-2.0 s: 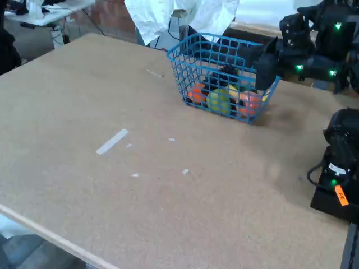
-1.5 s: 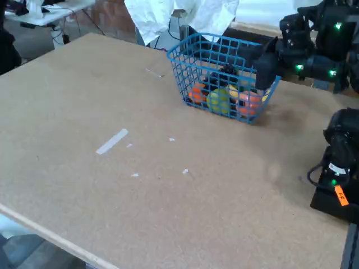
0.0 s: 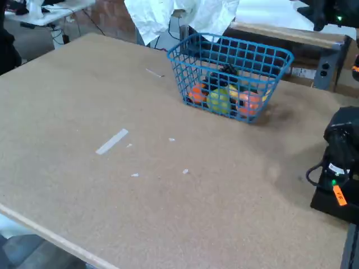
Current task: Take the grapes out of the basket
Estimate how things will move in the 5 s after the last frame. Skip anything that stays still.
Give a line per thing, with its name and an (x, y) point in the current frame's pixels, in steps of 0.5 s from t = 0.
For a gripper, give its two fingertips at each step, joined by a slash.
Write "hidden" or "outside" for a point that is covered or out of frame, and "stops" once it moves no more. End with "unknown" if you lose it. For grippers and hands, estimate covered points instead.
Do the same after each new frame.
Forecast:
gripper: outside outside (230, 11)/(253, 13) (220, 31)/(242, 31) (217, 44)/(239, 48) (221, 49)/(242, 54) (226, 71)/(248, 75) (219, 63)/(240, 66) (219, 66)/(240, 69) (220, 73)/(236, 75) (224, 69)/(229, 70)

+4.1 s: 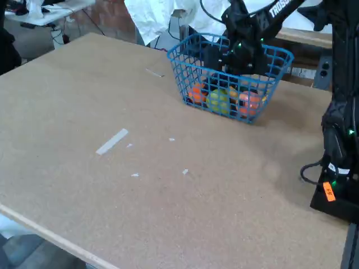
dark grape bunch: (220, 79) (220, 79) (220, 76) (222, 61) (218, 49) (204, 41) (190, 33) (183, 40) (186, 68) (192, 94) (197, 118)
gripper: (219, 71)/(240, 73) (221, 72)/(234, 74) (224, 69)/(229, 69) (224, 51)/(229, 52) (225, 24)/(230, 24) (217, 0)/(222, 0) outside (175, 5)/(179, 4) (177, 35)/(181, 34) (191, 72)/(194, 70) (193, 96)/(197, 95)

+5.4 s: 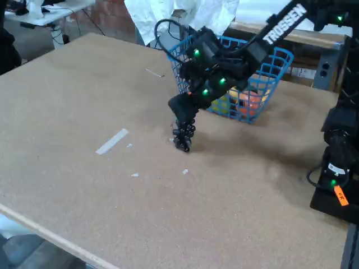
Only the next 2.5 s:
gripper: (181, 111)/(184, 109) (177, 118)/(180, 116) (167, 115)/(177, 109) (159, 93)/(170, 87) (159, 85)/(170, 79) (159, 85)/(170, 80)

